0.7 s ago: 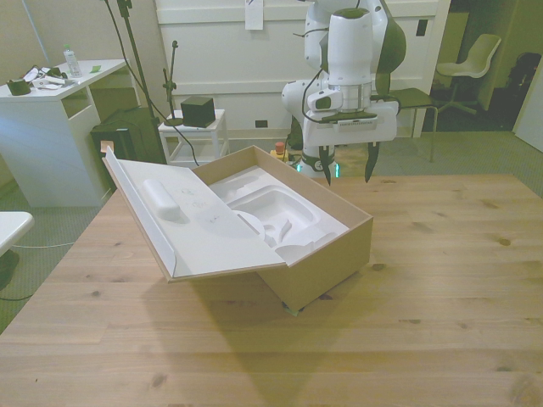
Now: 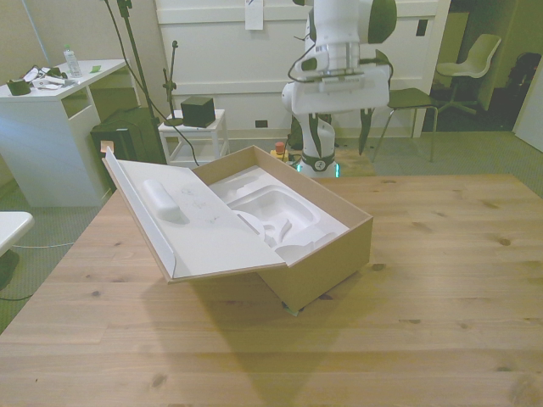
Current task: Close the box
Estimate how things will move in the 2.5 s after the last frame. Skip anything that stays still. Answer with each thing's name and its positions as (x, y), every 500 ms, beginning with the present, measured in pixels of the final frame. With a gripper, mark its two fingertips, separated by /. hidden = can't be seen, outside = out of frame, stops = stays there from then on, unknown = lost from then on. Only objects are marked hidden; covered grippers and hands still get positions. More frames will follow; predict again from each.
cardboard box lid with white lining: (192, 220) (192, 220) (192, 220) (192, 220) (192, 220) (209, 197)
gripper: (324, 153)/(360, 149) (242, 88)/(281, 81) (144, 93)/(175, 90) (88, 140)/(107, 145) (81, 171)/(96, 178) (106, 196)/(126, 198)

